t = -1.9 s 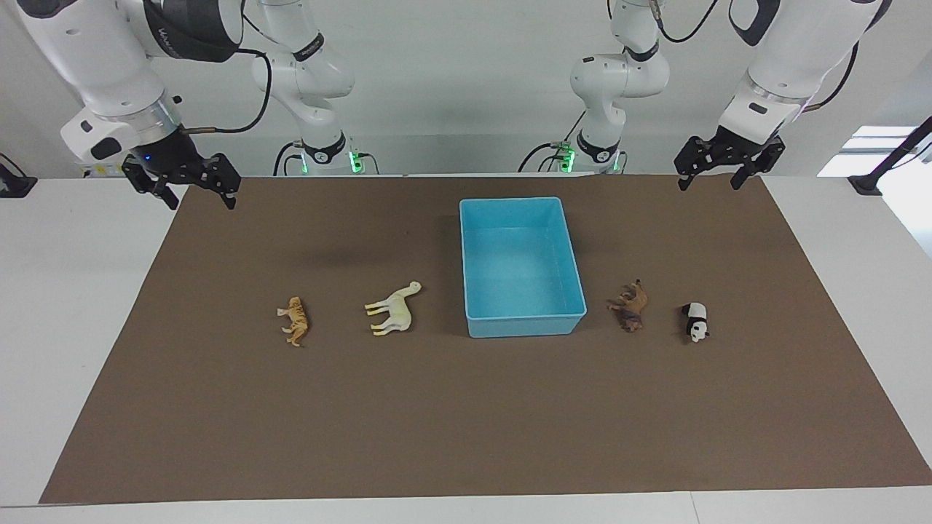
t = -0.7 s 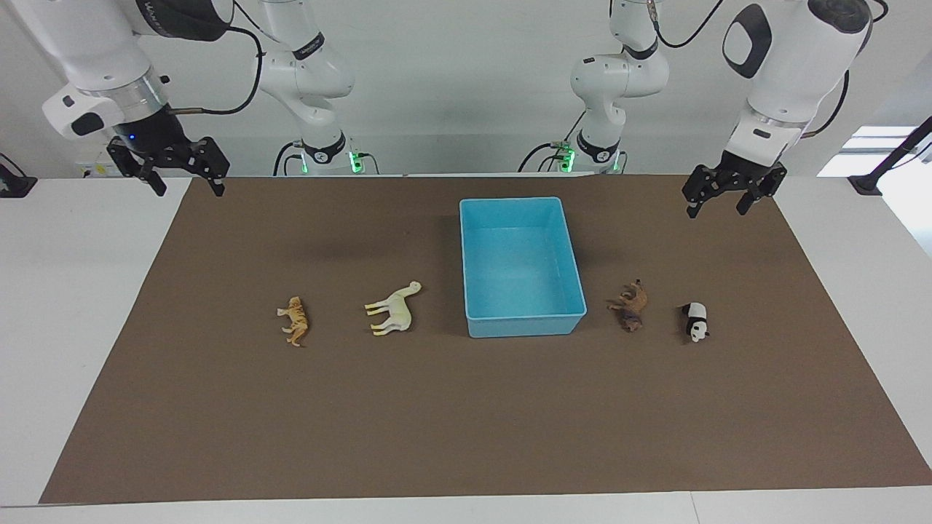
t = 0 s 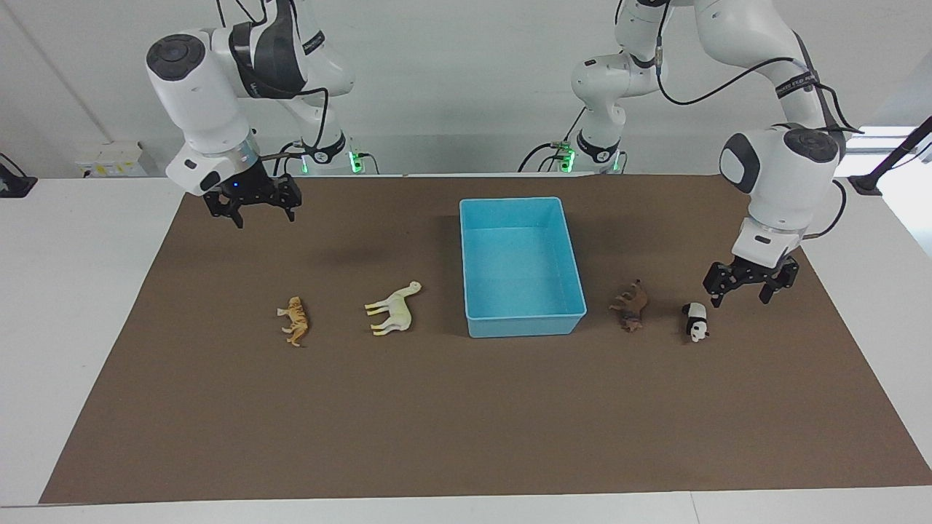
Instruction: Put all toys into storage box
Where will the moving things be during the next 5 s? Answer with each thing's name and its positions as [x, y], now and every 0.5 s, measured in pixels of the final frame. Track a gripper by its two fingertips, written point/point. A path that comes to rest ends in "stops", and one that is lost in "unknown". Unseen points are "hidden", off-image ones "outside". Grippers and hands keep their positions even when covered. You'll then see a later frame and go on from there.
orange toy tiger: [296, 320] [296, 320] [296, 320] [296, 320] [296, 320] [296, 320] [296, 318] [291, 316] [290, 312] [398, 262] [486, 249]
black and white toy panda: [696, 322] [696, 322] [696, 322] [696, 322] [696, 322] [700, 306] [631, 261] [558, 248] [534, 269] stops
robot's left gripper: [719, 304]/[764, 300] [710, 314]/[755, 313] [690, 317]/[733, 317] [682, 317]/[723, 317] [684, 320]/[706, 321] [698, 310]/[714, 310] [609, 253]/[626, 250] [546, 249]/[560, 246] [531, 241]/[566, 233] [631, 268]/[672, 262] [651, 311]/[691, 305]
robot's right gripper: [242, 225]/[290, 219] [249, 239]/[296, 230] [265, 300]/[310, 289] [272, 322]/[314, 307] [267, 330]/[309, 313] [276, 335]/[312, 321] [294, 332]/[307, 328] [296, 330]/[302, 329] [295, 322]/[301, 320] [392, 270]/[399, 270] [486, 257]/[492, 257]

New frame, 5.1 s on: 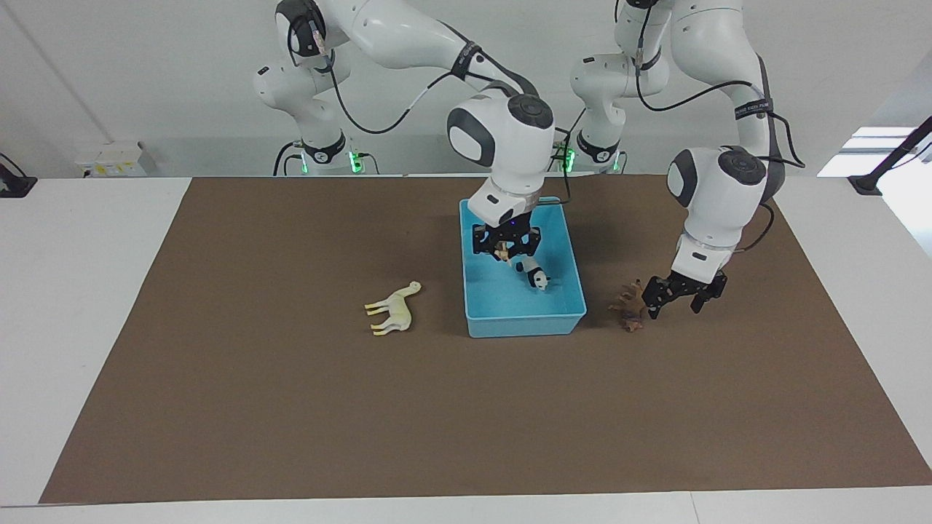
orange toy tiger: [502, 250] [494, 274] [475, 291] stops
cream toy horse: [395, 309] [395, 309] [395, 309] [395, 309] [395, 309] [395, 309] [396, 309] [394, 307] [389, 294] [425, 267] [469, 255]
brown toy lion: [631, 306] [631, 306] [630, 306] [629, 305] [630, 301] [619, 278] [572, 249] [520, 249] [498, 252] stops
robot's left gripper: [655, 317]/[695, 311] [631, 333]/[670, 329] [627, 333]/[665, 329] [625, 333]/[650, 331] [630, 335]/[646, 333] [636, 322]/[652, 319] [573, 279]/[588, 273] [527, 272]/[541, 266] [524, 268]/[559, 255] [596, 224]/[637, 212] [632, 194]/[676, 186]
robot's right gripper: [497, 264]/[503, 265] [477, 263]/[510, 268] [421, 281]/[466, 286] [372, 315]/[417, 313] [383, 317]/[423, 311] [383, 316]/[423, 310] [392, 318]/[415, 314] [391, 315]/[409, 313] [382, 296]/[402, 295] [426, 263]/[447, 262] [476, 249]/[496, 248]

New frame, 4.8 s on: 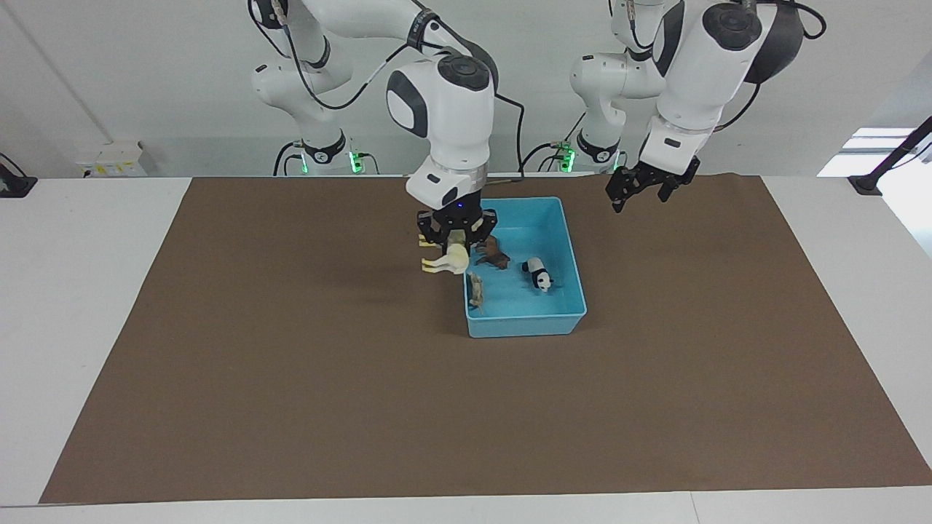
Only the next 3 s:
cream toy horse: [450, 253] [506, 259] [508, 277] stops
robot's left gripper: [631, 200]/[675, 192] [646, 171]/[693, 165] [671, 181]/[721, 177] [670, 181]/[720, 177] [676, 180]/[727, 177] [668, 186]/[718, 185] [669, 185]/[718, 185]
robot's right gripper: [467, 251]/[486, 251] [503, 264]/[520, 264] [492, 265]/[528, 266] [419, 271]/[466, 271] [242, 283]/[300, 279] [193, 200]/[248, 197] [178, 186]/[233, 187]

